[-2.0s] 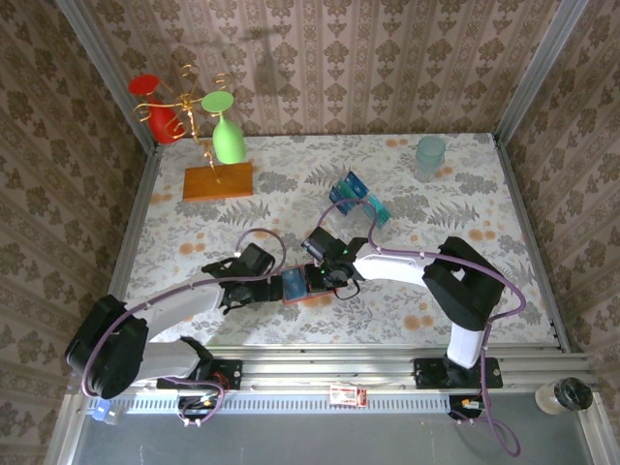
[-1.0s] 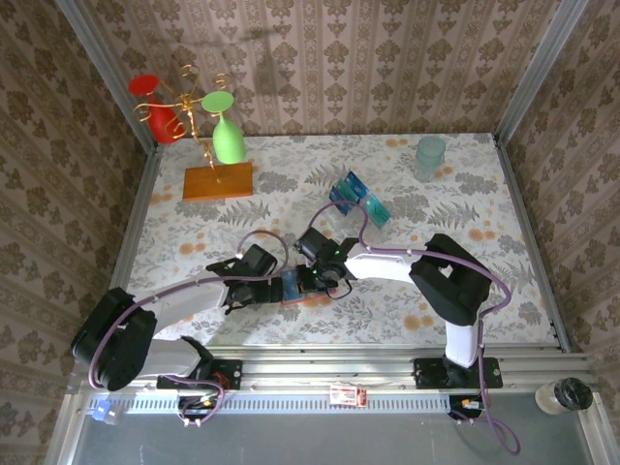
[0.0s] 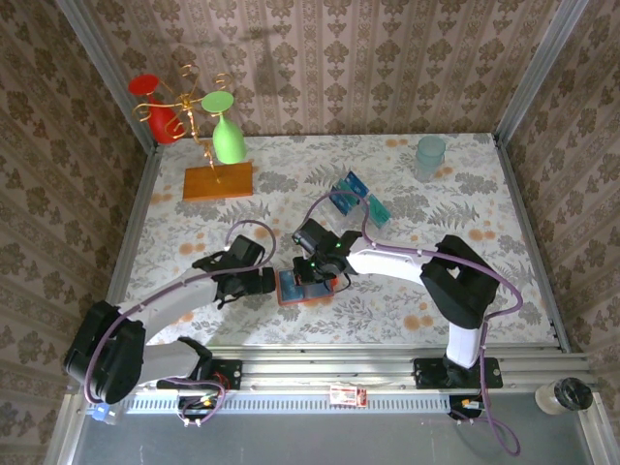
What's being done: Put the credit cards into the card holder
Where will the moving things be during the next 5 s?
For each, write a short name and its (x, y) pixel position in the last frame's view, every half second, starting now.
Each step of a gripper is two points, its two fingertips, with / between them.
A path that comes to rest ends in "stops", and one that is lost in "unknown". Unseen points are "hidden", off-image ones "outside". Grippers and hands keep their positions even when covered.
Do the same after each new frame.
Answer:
robot's left gripper: (233, 284)/(266, 281) (235, 286)/(269, 284) (237, 286)/(270, 284) (236, 287)/(270, 285) (236, 287)/(270, 285) (236, 284)/(269, 282) (236, 272)/(269, 268) (245, 261)/(277, 257) (259, 260)/(290, 256) (268, 258)/(298, 253) (272, 260)/(301, 254)
robot's right gripper: (299, 278)/(299, 278) (301, 284)/(301, 284) (303, 288)/(303, 288) (299, 291)/(299, 291) (296, 291)/(296, 291) (300, 270)/(301, 270) (319, 266)/(334, 264) (329, 274)/(335, 273) (343, 274)/(343, 274) (335, 267)/(337, 267) (329, 284)/(329, 284)

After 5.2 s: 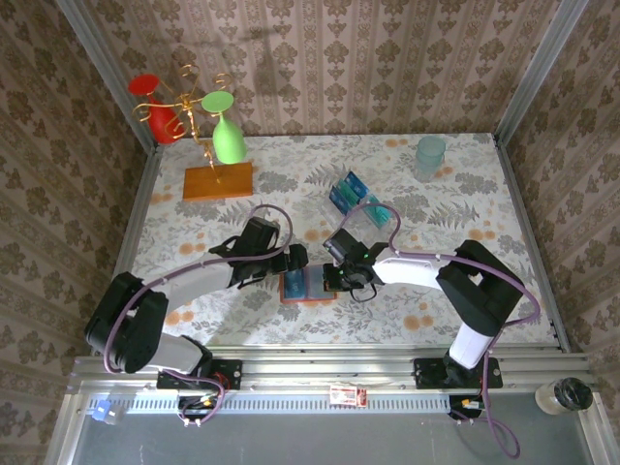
orange card holder: (308, 283) (308, 283) (308, 283) (309, 281) (312, 281) (314, 281) (316, 282) (316, 282) (317, 282) (320, 280) (324, 278)
robot's left gripper: (273, 264)/(303, 258) (278, 268)/(307, 262) (280, 269)/(309, 264) (286, 263)/(314, 255) (298, 259)/(322, 248) (301, 258)/(324, 247) (303, 260)/(327, 250) (304, 261)/(327, 251) (304, 261)/(327, 251) (316, 258)/(339, 249) (324, 266)/(348, 257)
robot's right gripper: (328, 284)/(328, 284) (327, 282)/(327, 282) (326, 282)/(326, 282) (325, 282)/(325, 282) (325, 282)/(325, 282) (338, 269)/(338, 269) (345, 277)/(353, 278) (344, 279)/(352, 280) (341, 279)/(347, 279) (344, 272)/(344, 272) (354, 263)/(360, 265)

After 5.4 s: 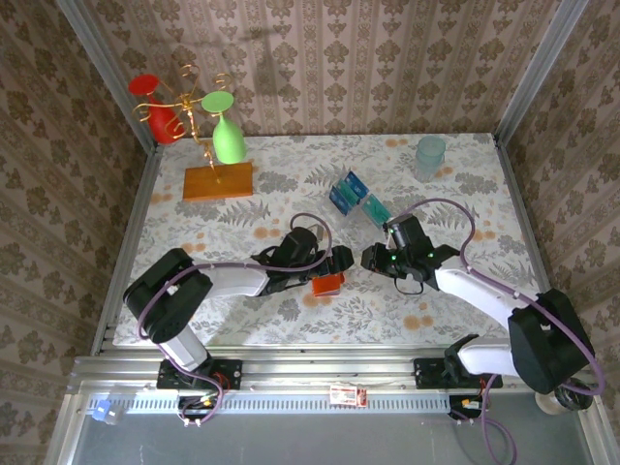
robot's left gripper: (325, 266)/(351, 258) (323, 257)/(350, 250) (309, 235)/(334, 225) (287, 230)/(314, 220) (273, 255)/(305, 257) (282, 262)/(313, 267) (288, 266)/(319, 273) stops
robot's right gripper: (363, 260)/(370, 263) (356, 269)/(359, 269) (320, 268)/(321, 268) (329, 273)/(329, 273) (333, 279)/(333, 279) (333, 279)/(333, 279) (334, 280)/(334, 280) (334, 279)/(334, 279) (349, 265)/(351, 266) (343, 267)/(351, 268) (339, 270)/(346, 270)

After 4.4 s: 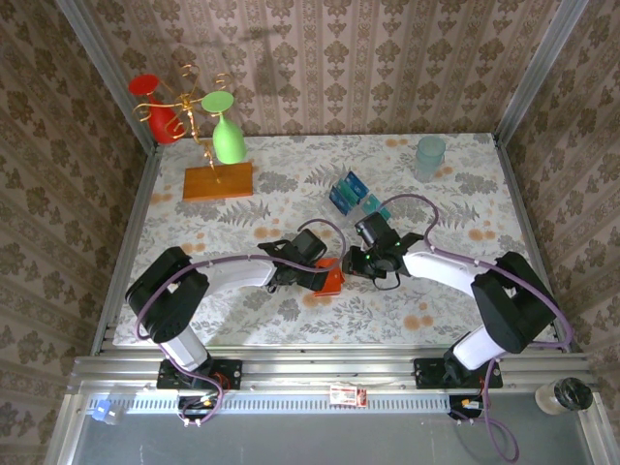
robot's right gripper: (345, 268)/(353, 270) (337, 268)/(345, 269) (343, 271)/(345, 271) (344, 271)/(346, 271) (342, 270)/(342, 270) (338, 270)/(338, 270) (335, 271)/(335, 271) (334, 272)/(334, 272) stops

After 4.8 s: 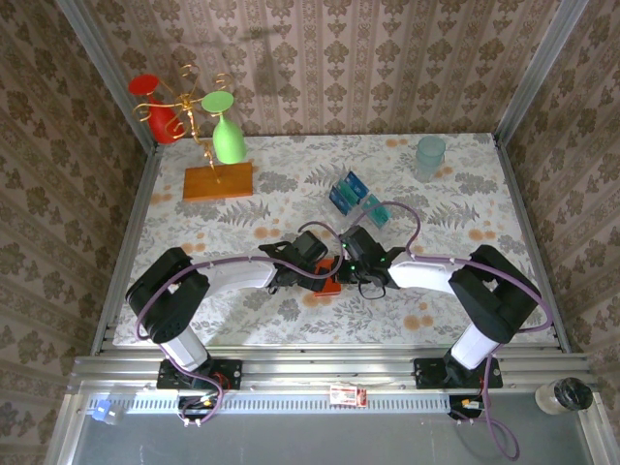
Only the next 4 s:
robot's left gripper: (287, 264)/(317, 276) (287, 264)/(317, 276) (286, 265)/(317, 276) (279, 244)/(312, 249) (234, 205)/(269, 202) (190, 206)/(227, 204) (182, 224)/(216, 223) (183, 223)/(216, 221) (187, 220)/(221, 220)
robot's right gripper: (335, 275)/(335, 275) (336, 276)/(336, 276) (332, 276)/(336, 276) (329, 271)/(346, 275) (376, 226)/(403, 240) (422, 199)/(457, 211) (430, 217)/(464, 226) (418, 219)/(451, 221) (414, 216)/(447, 217)

